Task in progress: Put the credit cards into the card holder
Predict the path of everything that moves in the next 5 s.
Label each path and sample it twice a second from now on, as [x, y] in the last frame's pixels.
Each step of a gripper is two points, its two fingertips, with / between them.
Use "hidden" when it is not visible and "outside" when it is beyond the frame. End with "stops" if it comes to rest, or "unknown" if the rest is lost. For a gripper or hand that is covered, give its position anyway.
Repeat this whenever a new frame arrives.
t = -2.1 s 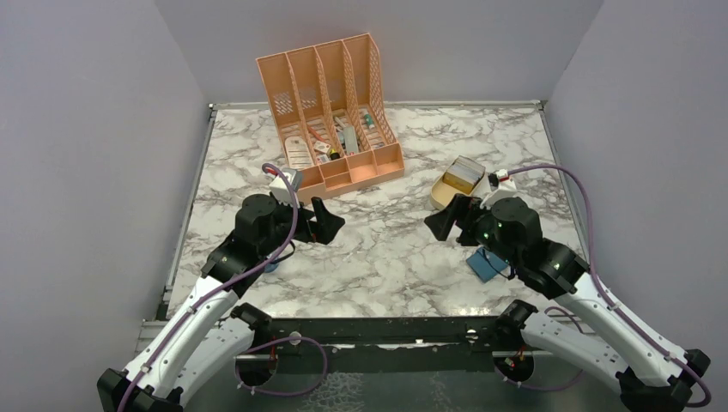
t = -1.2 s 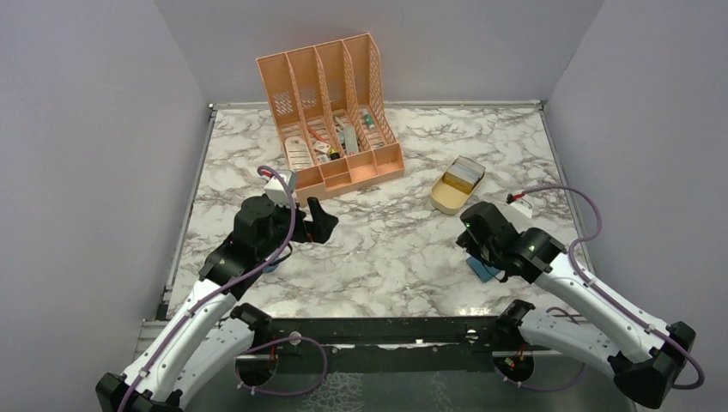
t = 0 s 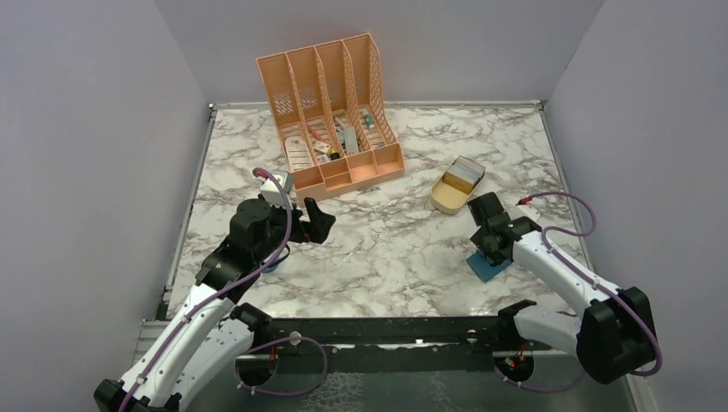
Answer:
blue card holder: [488, 263] [484, 262] [472, 258] [447, 251] [429, 257] [429, 257] [429, 257] [426, 257] [418, 258] [413, 261] [408, 264]
robot's left gripper: [303, 211]/[333, 216] [302, 210]/[333, 216] [302, 210]/[333, 216] [308, 213]/[337, 220] [321, 222]/[345, 229] [335, 232]/[354, 236] [345, 237]/[362, 241] [358, 246]/[375, 251] [377, 256]/[389, 259] [403, 254]/[415, 258] [398, 259]/[411, 263]
robot's right gripper: [483, 242]/[495, 252] [479, 248]/[491, 258] [464, 244]/[475, 252] [433, 246]/[443, 250] [423, 247]/[432, 249] [434, 250]/[441, 251] [431, 249]/[443, 251] [434, 253]/[445, 255] [427, 250]/[428, 250] [417, 252]/[418, 252] [416, 257]/[416, 257]

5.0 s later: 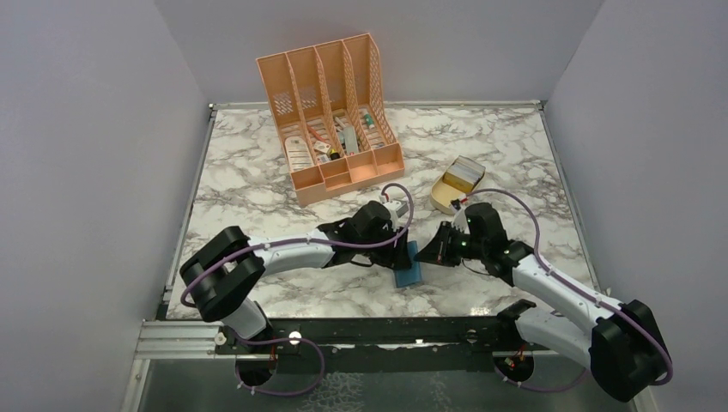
robot's left gripper: [398, 259]/[410, 264] [403, 261]/[406, 262] [403, 261]/[403, 261] [396, 258]/[396, 258] [398, 255]/[398, 255] [403, 250]/[403, 250] [402, 250]/[402, 250] [383, 255]/[383, 255] [372, 260]/[372, 260] [370, 264]/[383, 266] [374, 264]/[383, 265]
robot's right gripper: [416, 257]/[416, 258] [414, 258]/[415, 258] [417, 259]/[418, 260] [424, 262]/[426, 262] [419, 256]/[432, 259] [410, 262]/[426, 265] [412, 261]/[425, 264] [421, 258]/[426, 259] [424, 261]/[425, 261] [422, 264]/[423, 264] [421, 268]/[423, 269]

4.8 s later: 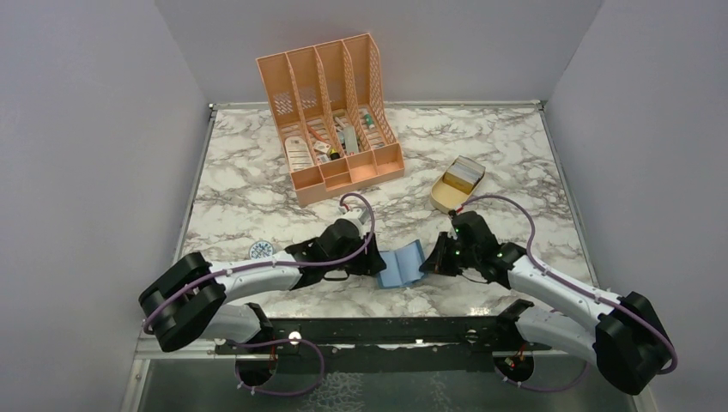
robot's right gripper: [421, 268]/[422, 269] [425, 268]/[430, 269] [417, 250]/[426, 252] [401, 258]/[408, 260] [399, 271]/[406, 272] [402, 259]/[409, 259] [411, 198]/[420, 196] [444, 167]/[462, 159] [452, 171]/[468, 159] [455, 176]/[471, 164] [458, 179]/[472, 167]

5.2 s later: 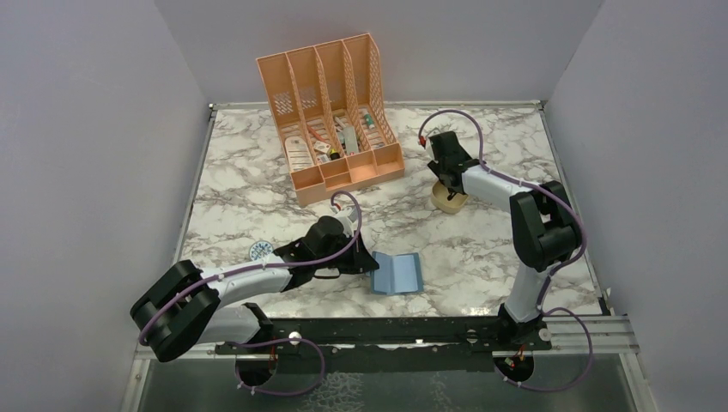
blue card holder: [397, 274] [397, 274] [396, 275] [395, 269] [393, 262] [389, 261] [386, 261] stops
gold credit card: hidden hidden hidden hidden [420, 223] [407, 242] [398, 259] [398, 261] [396, 258] [391, 255] [389, 258]
robot's left gripper: [378, 265]/[378, 265] [378, 265]/[379, 265] [377, 267]/[377, 267] [375, 263]/[375, 263] [373, 254]/[374, 254] [368, 253]/[373, 252] [359, 259]/[363, 259] stops
robot's right gripper: [459, 178]/[472, 168] [463, 174]/[468, 170] [462, 174]/[463, 173] [447, 177]/[448, 177] [429, 212]/[430, 212] [407, 246]/[408, 246] [404, 253]/[405, 253] [404, 255]/[405, 255] [402, 253]/[403, 253] [395, 250]/[396, 250] [393, 254]/[394, 254]

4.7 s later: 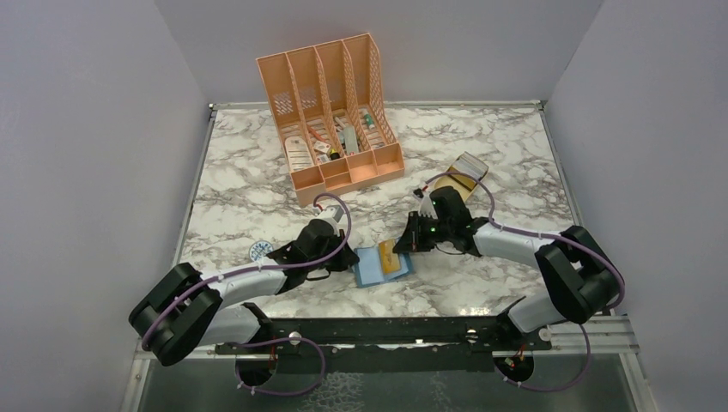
gold credit card: [389, 256] [388, 261] [388, 265] [388, 266] [387, 266] [388, 266] [387, 266] [385, 267] [384, 268] [381, 270] [374, 270]
robot's right gripper: [394, 250]/[394, 250] [392, 253]/[393, 254] [391, 257]/[392, 257] [391, 258]/[391, 258] [390, 259]/[391, 259] [391, 258]/[392, 258] [390, 258]/[390, 258] [391, 257]/[392, 258] [384, 262]/[389, 263] [380, 266]/[389, 266] [374, 265]/[381, 265]

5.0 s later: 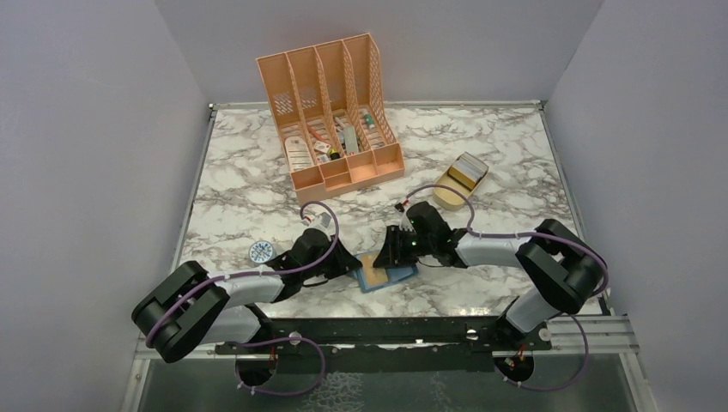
robot's right gripper: [374, 265]/[381, 265] [374, 267]/[380, 266] [376, 261]/[385, 259] [374, 249]/[385, 246] [372, 259]/[382, 257] [371, 261]/[380, 259] [383, 207]/[395, 203] [434, 168]/[448, 164] [458, 169]/[474, 162] [462, 175]/[477, 167] [465, 174]/[474, 170]

